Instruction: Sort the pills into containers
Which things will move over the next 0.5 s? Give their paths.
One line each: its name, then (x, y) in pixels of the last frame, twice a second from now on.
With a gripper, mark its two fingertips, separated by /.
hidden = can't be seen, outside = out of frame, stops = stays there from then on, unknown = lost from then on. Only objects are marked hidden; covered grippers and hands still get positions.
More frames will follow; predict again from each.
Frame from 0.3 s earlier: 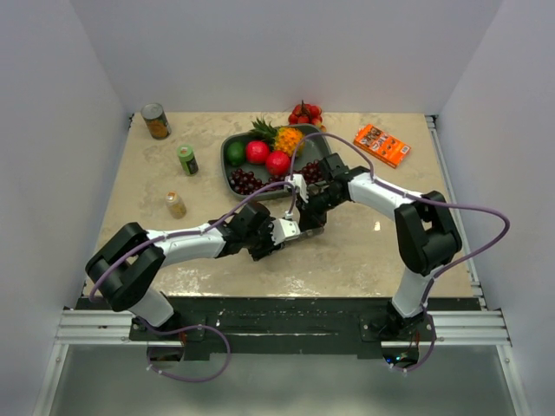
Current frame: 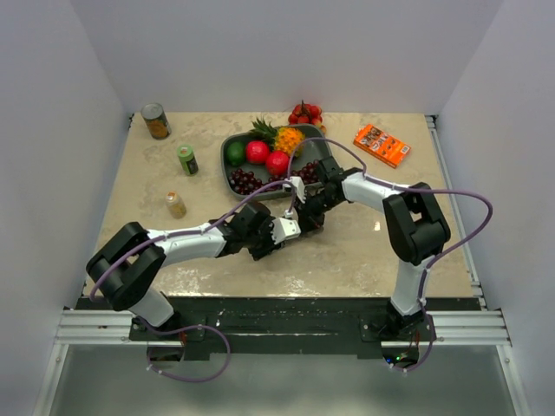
robot's right gripper: (299, 233)/(299, 233) (313, 213)/(314, 210)

